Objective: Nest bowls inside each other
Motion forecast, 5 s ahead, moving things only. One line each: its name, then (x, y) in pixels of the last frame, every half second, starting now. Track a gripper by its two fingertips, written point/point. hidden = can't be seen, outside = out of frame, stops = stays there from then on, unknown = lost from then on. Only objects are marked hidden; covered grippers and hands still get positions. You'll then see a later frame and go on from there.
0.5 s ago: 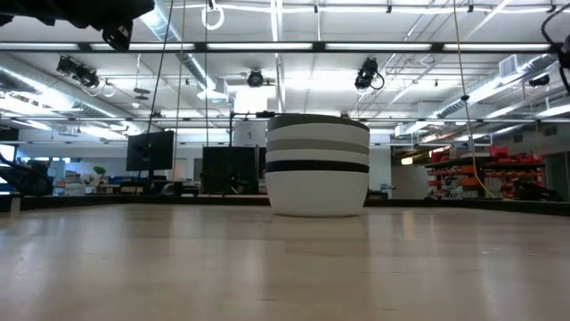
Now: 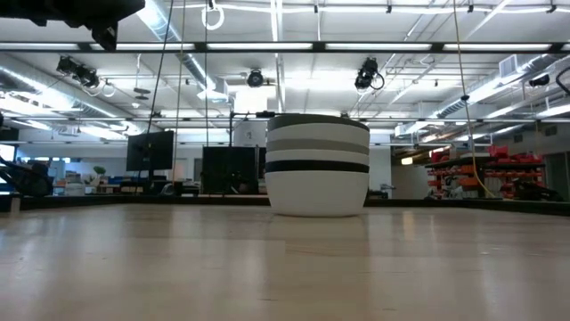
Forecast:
robot's left gripper: (145, 5)/(144, 2) outside outside (128, 8)/(126, 6) (123, 4)/(121, 1) (135, 29)/(133, 27) (135, 32)/(134, 31) (137, 41)/(135, 39) (139, 51)/(138, 49) (141, 67)/(140, 66) (143, 75)/(142, 74)
robot's right gripper: outside outside outside outside outside outside outside outside outside outside (568, 12)/(566, 13)

